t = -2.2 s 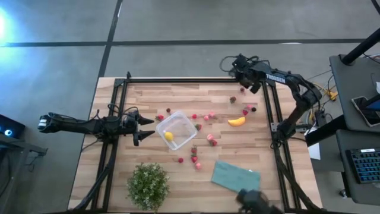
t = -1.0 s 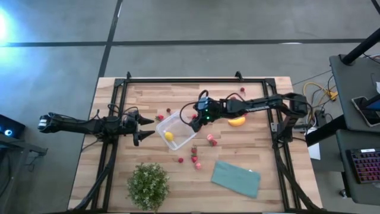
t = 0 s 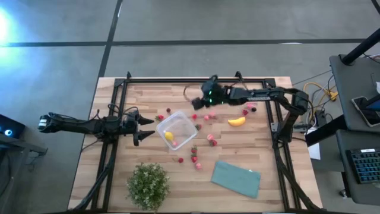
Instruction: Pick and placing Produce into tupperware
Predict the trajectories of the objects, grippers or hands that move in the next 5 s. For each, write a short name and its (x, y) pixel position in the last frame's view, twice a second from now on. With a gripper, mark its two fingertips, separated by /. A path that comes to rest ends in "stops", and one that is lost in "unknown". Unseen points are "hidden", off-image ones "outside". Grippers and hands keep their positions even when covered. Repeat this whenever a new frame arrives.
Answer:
robot's right gripper: (191, 104)/(195, 103) (180, 82)/(182, 82) (165, 82)/(168, 79) (222, 87)/(228, 84) (245, 104)/(251, 103) (253, 110)/(261, 110) (253, 112)/(260, 109) (252, 113)/(258, 109) stops

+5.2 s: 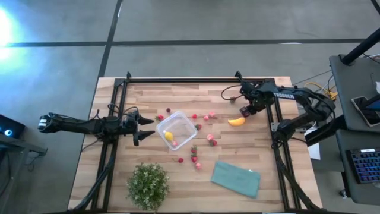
robot's right gripper: (252, 113)/(255, 111) (243, 118)/(246, 117) (214, 123)/(216, 122) (193, 129)/(195, 127) (184, 132)/(185, 128) (189, 124)/(193, 115) (228, 103)/(236, 99) (240, 93)/(249, 92) (237, 88)/(245, 87) stops

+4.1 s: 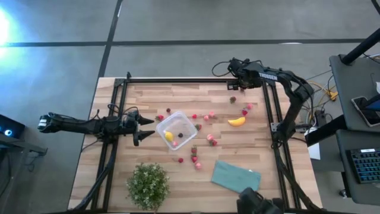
dark red cherry: (242, 90) (242, 90) (242, 90) (242, 90) (242, 90) hidden hidden hidden hidden (187, 129) (187, 129)
robot's right gripper: (237, 89)/(245, 88) (241, 90)/(248, 89) (239, 90)/(246, 89) (240, 89)/(245, 89) (241, 90)/(244, 90) (239, 90)/(242, 90) (207, 109)/(209, 108) (179, 124)/(182, 123) (179, 121)/(185, 116) (210, 115)/(217, 109) (234, 105)/(243, 104)

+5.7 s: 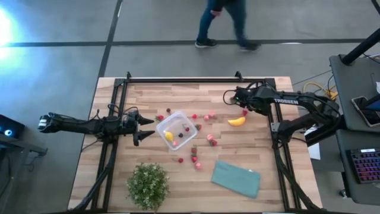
blackberry: (180, 135) (180, 135) (180, 135) (180, 135) (180, 135) (180, 135) (180, 135) (179, 143) stops
robot's right gripper: (246, 105)/(254, 108) (247, 104)/(254, 109) (246, 104)/(253, 109) (247, 105)/(251, 108) (234, 100)/(238, 102) (196, 112)/(200, 112) (182, 124)/(186, 120) (191, 122)/(197, 114) (219, 122)/(223, 113) (239, 114)/(241, 106) (237, 122)/(237, 113)

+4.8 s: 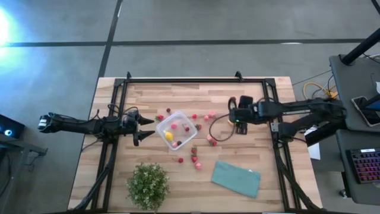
yellow banana: (237, 122) hidden hidden hidden hidden hidden (206, 114) (182, 124) (181, 134) stops
robot's right gripper: (235, 118)/(237, 109) (240, 126)/(238, 117) (238, 128)/(237, 120) (236, 127)/(235, 118) (236, 127)/(236, 120) (229, 122)/(229, 117) (204, 119)/(205, 113) (183, 128)/(183, 123) (184, 121)/(185, 111) (223, 110)/(228, 103) (241, 110)/(249, 107)

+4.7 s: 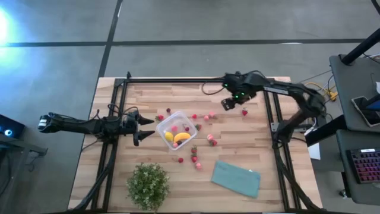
red strawberry: (245, 112) (245, 112) (245, 112) (245, 112) hidden hidden hidden (180, 131) stops
robot's right gripper: (230, 107)/(238, 103) (241, 112)/(249, 110) (239, 112)/(247, 110) (242, 113)/(247, 112) (226, 113)/(230, 112) (190, 117)/(193, 114) (180, 124)/(183, 118) (203, 108)/(208, 101) (224, 95)/(232, 91) (229, 98)/(237, 96) (229, 100)/(236, 99)

